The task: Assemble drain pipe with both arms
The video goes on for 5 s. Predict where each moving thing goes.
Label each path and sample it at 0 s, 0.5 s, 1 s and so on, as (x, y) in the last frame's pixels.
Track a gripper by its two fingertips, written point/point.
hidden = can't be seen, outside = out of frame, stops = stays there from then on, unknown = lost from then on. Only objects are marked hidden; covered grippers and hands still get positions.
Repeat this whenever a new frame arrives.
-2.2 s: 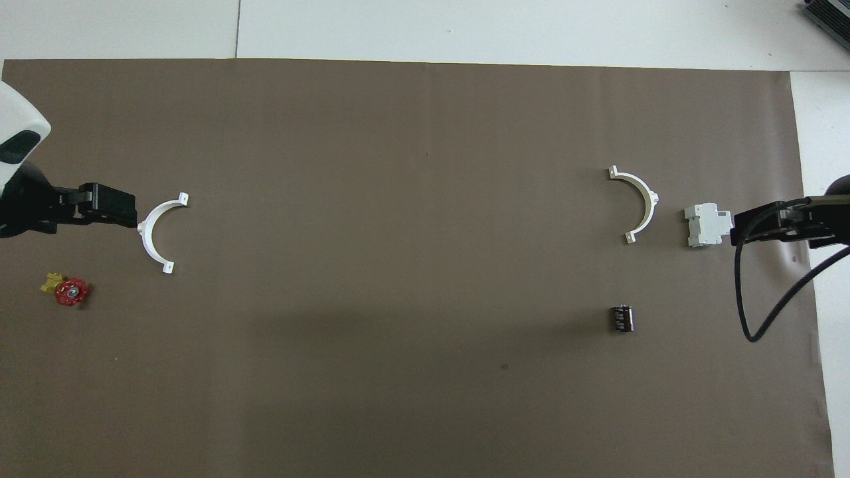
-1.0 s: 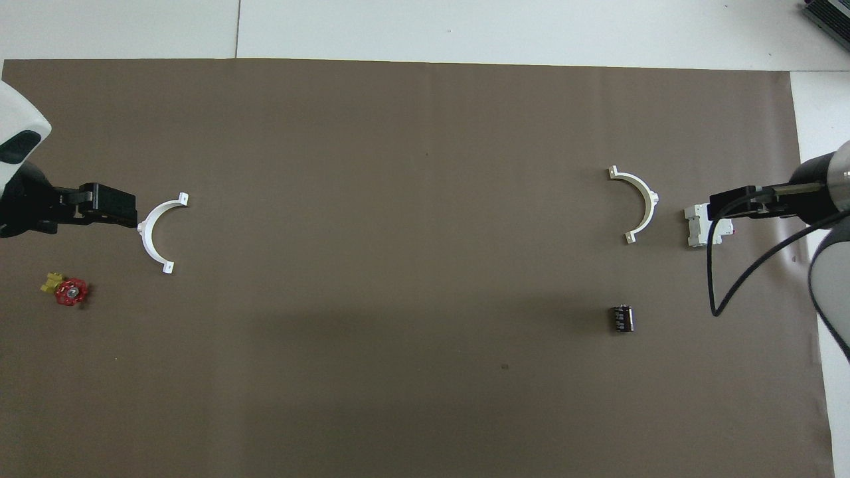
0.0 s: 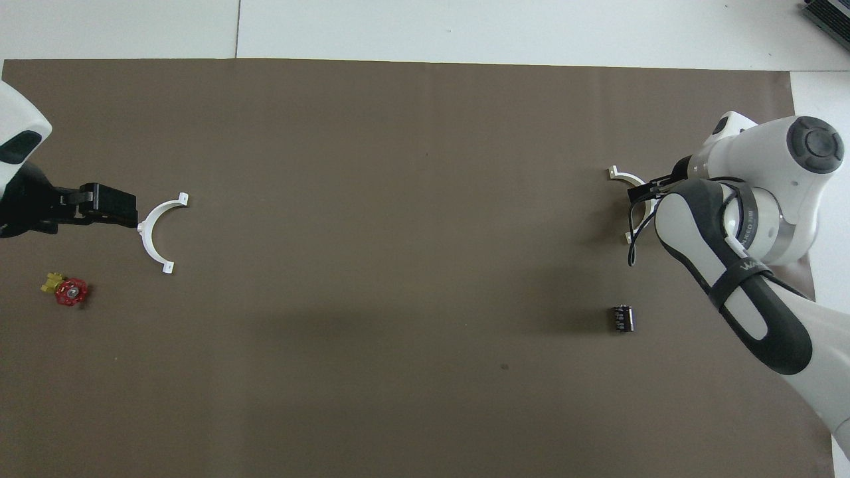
white half-ring pipe clamp: (635, 204) (635, 204) (626, 204) (546, 198) (479, 213) (438, 228) (421, 235) stops
robot's left gripper: (125, 216)/(49, 223) (126, 217)/(50, 223) (128, 216)/(52, 223) (128, 216)/(53, 223) (129, 216)/(53, 223) (130, 217)/(54, 223) (130, 216)/(54, 223) (130, 217)/(55, 223) (130, 216)/(55, 223) (151, 214)/(83, 221) (161, 218)/(105, 221)
robot's right gripper: (676, 181)/(634, 195) (666, 187)/(638, 198) (646, 183)/(637, 186) (567, 190)/(556, 192) (483, 208)/(473, 210) (442, 222)/(432, 224) (442, 223)/(432, 226) (444, 226)/(434, 228) (452, 219)/(423, 226) (572, 174)/(516, 171) (737, 195)/(671, 181)

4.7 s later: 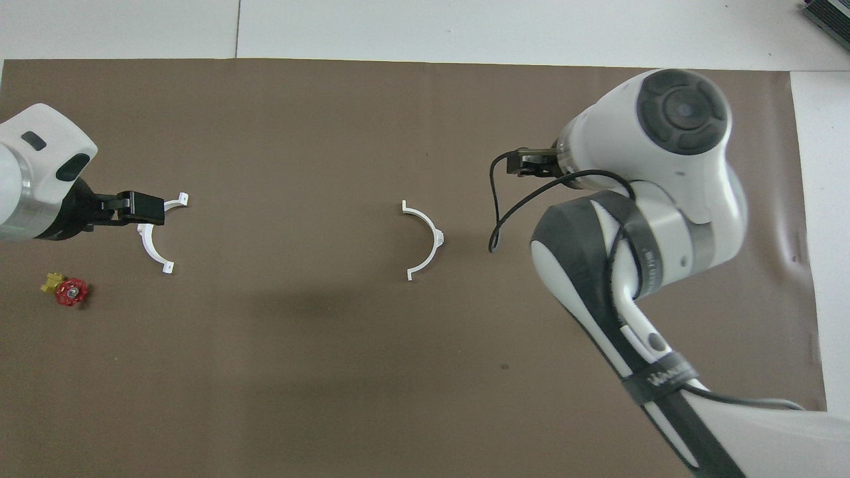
white half-ring pipe clamp: (162, 232) (162, 232) (162, 232) (162, 232) (162, 232) (162, 232) (175, 217) (246, 199) (330, 211) (367, 222) (372, 219)
robot's left gripper: (159, 213)/(96, 220) (144, 222)/(89, 225) (150, 221)/(101, 234) (162, 223)/(121, 247) (164, 228)/(125, 251) (157, 237)/(140, 248) (159, 233)/(156, 235) (244, 212)/(241, 214) (329, 229)/(327, 232) (370, 242)/(368, 245) (369, 234)/(367, 237)
robot's right gripper: (653, 167)/(593, 159) (788, 216)/(719, 203) (841, 237)/(765, 235) (839, 233)/(760, 234) (848, 236)/(769, 235) (837, 236)/(760, 235) stops

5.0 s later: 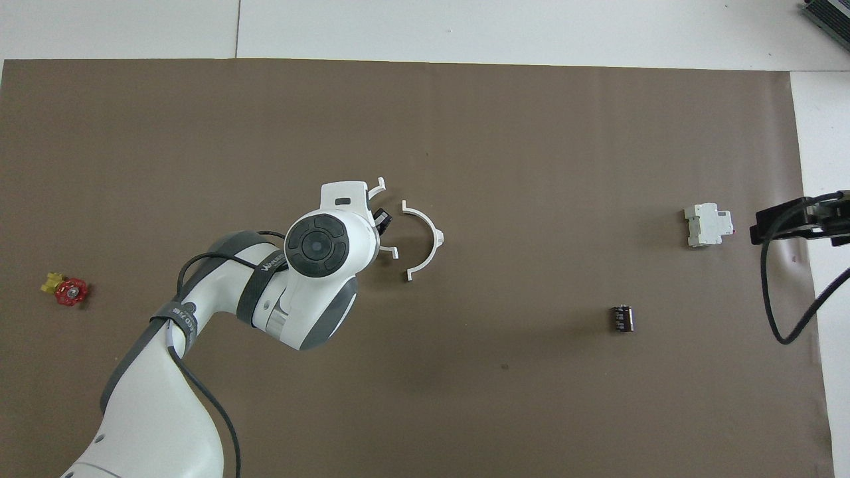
white half-ring pipe clamp: (372, 219) (371, 233) (373, 239) (377, 239) stops
robot's left gripper: (369, 234)/(367, 237) (369, 248)/(366, 250) (370, 252)/(368, 255) (374, 252)/(372, 254) stops

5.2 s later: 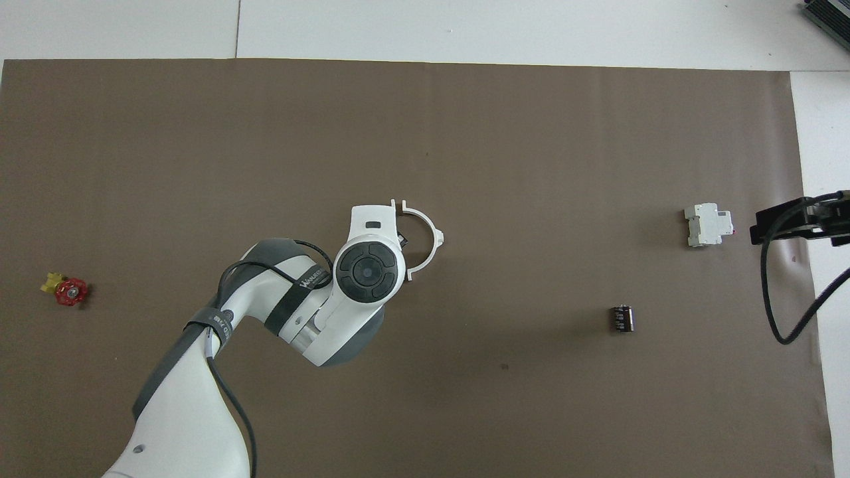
robot's left gripper: (377, 255)/(375, 257) (379, 256)/(376, 258) (383, 256)/(380, 259) (382, 256)/(380, 259) (389, 249)/(371, 266) (396, 242)/(363, 273) (375, 232)/(337, 261) (281, 212)/(227, 237) (178, 210)/(114, 228) (103, 231)/(35, 235) (77, 223)/(0, 227)

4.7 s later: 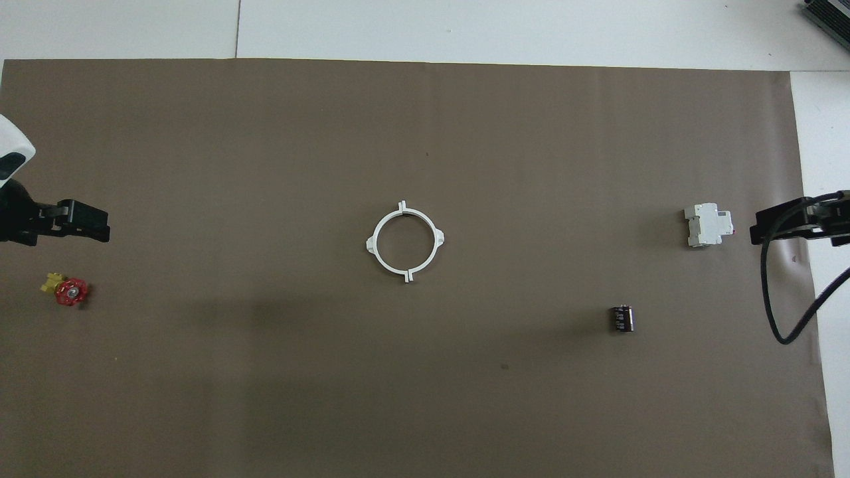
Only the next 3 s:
robot's left gripper: (97, 231)/(28, 236) (81, 226)/(6, 229) (83, 216)/(8, 219) (88, 214)/(12, 215) (80, 221)/(1, 221) (85, 220)/(6, 220) (94, 218)/(17, 217)

